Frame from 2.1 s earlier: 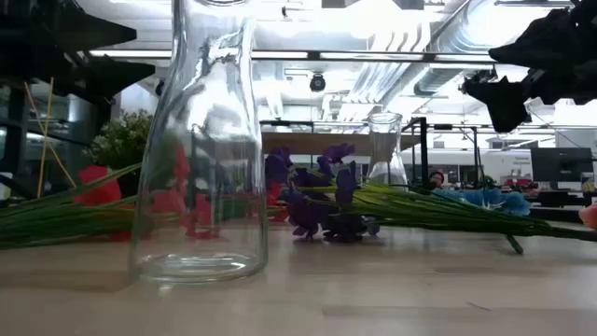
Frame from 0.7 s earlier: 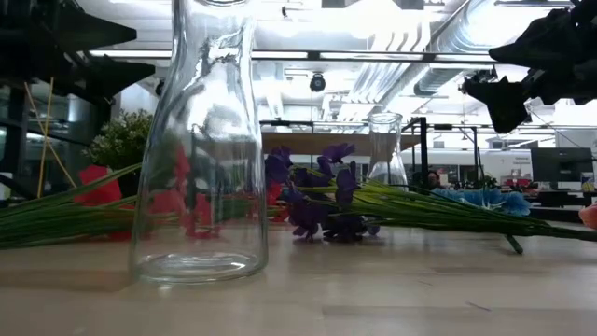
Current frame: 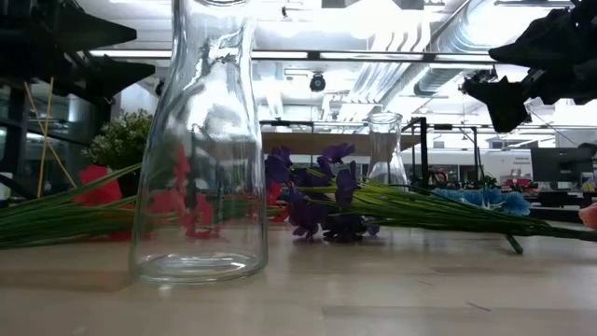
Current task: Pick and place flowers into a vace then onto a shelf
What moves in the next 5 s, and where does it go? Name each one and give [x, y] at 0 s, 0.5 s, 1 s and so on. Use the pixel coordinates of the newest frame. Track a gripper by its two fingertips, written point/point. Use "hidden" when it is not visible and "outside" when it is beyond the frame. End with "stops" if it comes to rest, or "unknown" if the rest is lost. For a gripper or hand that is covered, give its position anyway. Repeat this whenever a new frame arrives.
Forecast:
robot's left gripper: [152, 67]/[131, 28] [151, 50]/outside outside outside outside outside outside [184, 35]/[198, 11] [172, 94]/[197, 82] [203, 160]/[228, 159] [188, 203]/[220, 203]
robot's right gripper: [492, 57]/[466, 88] outside/[471, 31] outside outside outside outside outside outside outside outside outside

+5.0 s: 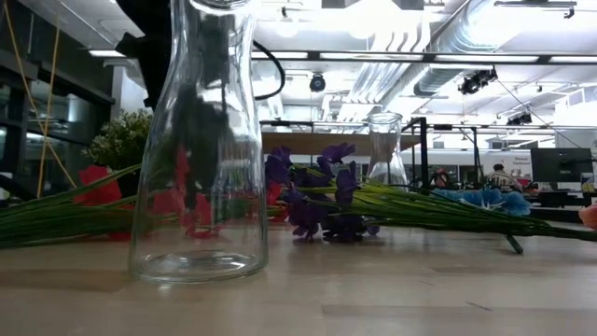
red flower bunch: [205, 202] [205, 202] [205, 202] [206, 201] [207, 201] [208, 182] [215, 113] [222, 49] hidden hidden hidden
robot's left gripper: [188, 203]/[220, 203] [182, 225]/[213, 230] [179, 232]/[208, 236] [188, 232]/[200, 234] [192, 229]/[195, 230] [167, 188]/[168, 189] [176, 110]/[177, 110] outside outside outside outside

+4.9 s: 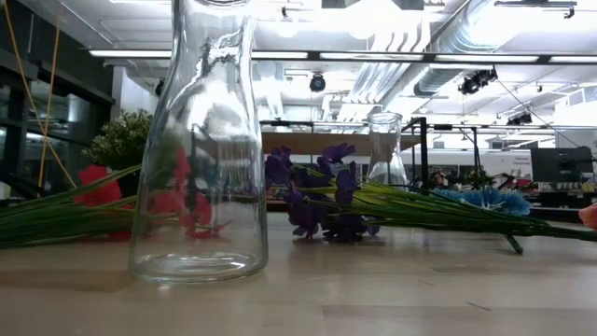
red flower bunch: hidden hidden hidden hidden [215, 22] [217, 22] [211, 33] [207, 41] [203, 54] [194, 85] [186, 117]

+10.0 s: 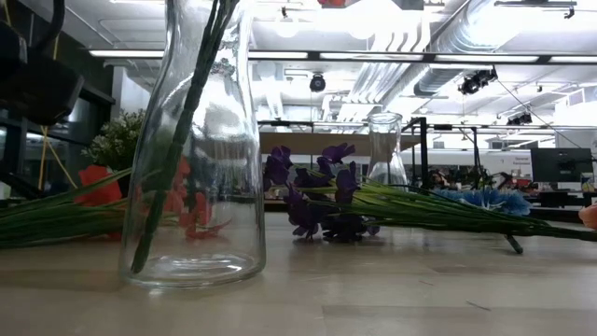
red flower bunch with long green leaves: [107, 207] [118, 208] [111, 207] [105, 207] [98, 168] [89, 104] [81, 41] hidden hidden hidden hidden
robot's left gripper: outside outside outside outside outside [45, 212]/[51, 211] [51, 61]/[57, 60] [89, 9]/[95, 5] outside outside outside

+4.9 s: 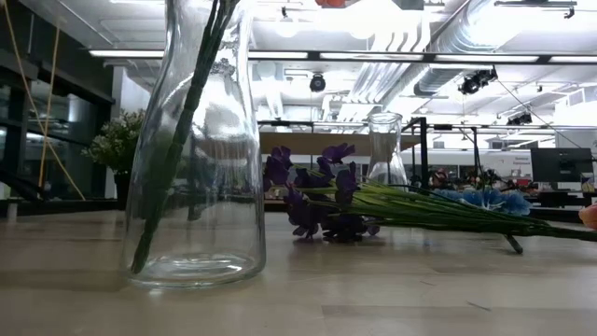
large clear glass vase: [196, 145] [196, 145] [196, 145] [196, 145] [196, 145] [192, 144] [187, 144] stops
red flower bunch: [187, 117] [187, 117] [187, 117] [187, 117] [187, 117] [182, 116] [178, 115] stops
red flower bunch with long green leaves: hidden hidden hidden hidden hidden hidden hidden [212, 64] [207, 93] [201, 117] [197, 117]

